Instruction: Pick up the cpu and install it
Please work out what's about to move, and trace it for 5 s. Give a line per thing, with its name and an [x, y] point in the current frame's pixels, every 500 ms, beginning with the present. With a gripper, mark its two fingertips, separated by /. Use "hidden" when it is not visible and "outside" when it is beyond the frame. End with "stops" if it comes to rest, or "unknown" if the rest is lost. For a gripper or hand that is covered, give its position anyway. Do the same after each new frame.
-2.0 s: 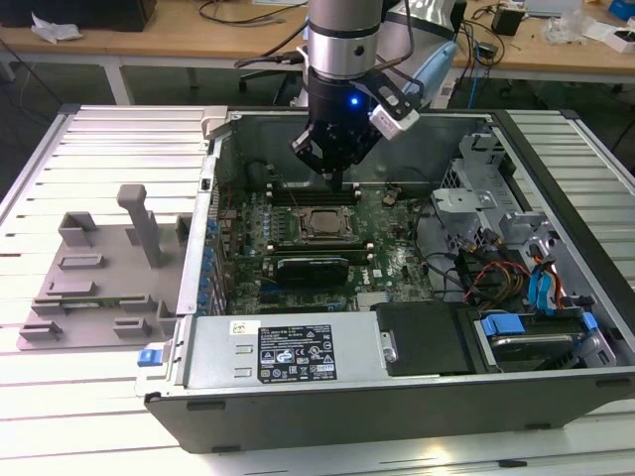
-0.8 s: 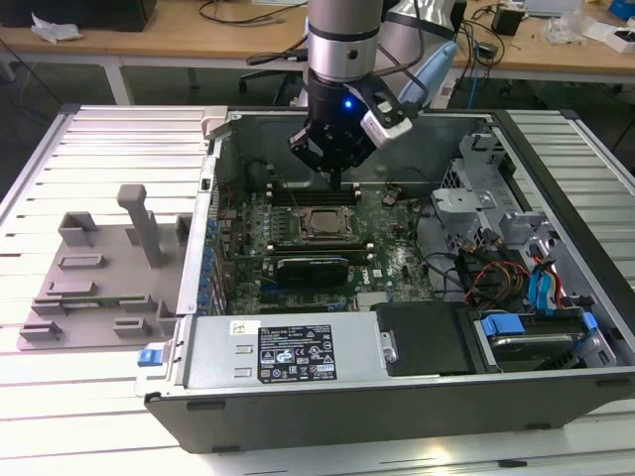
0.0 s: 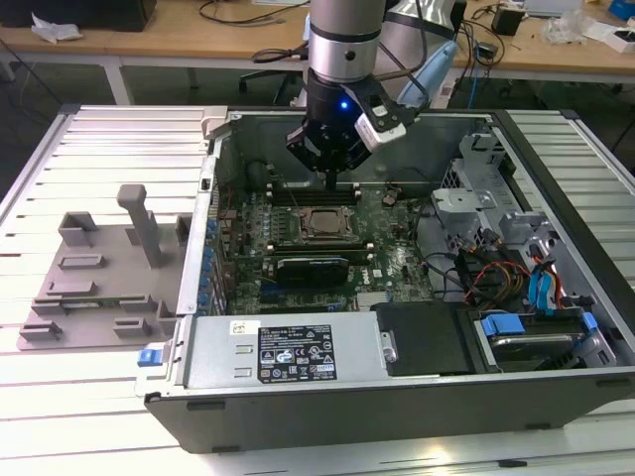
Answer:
gripper: [329, 192]/[328, 192] [327, 192]/[327, 192] [327, 192]/[327, 192] [322, 192]/[322, 192] [313, 193]/[312, 193] [307, 193]/[307, 193] [303, 193]/[303, 193] [299, 193]/[298, 193] [295, 193]/[295, 193] [291, 193]/[291, 193] [288, 193]/[288, 193]

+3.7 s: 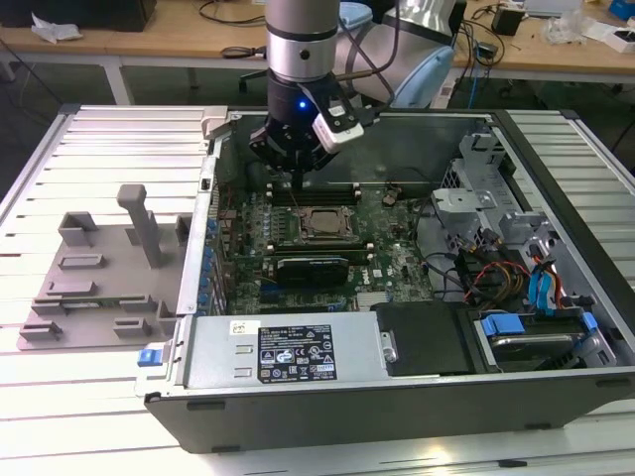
gripper: [297, 193]/[297, 193] [294, 193]/[294, 193] [290, 193]/[289, 193] [287, 193]/[287, 193] [286, 193]/[285, 193] [284, 193]/[283, 193] [281, 192]/[281, 192] [277, 191]/[277, 191] [276, 187]/[276, 187] stops

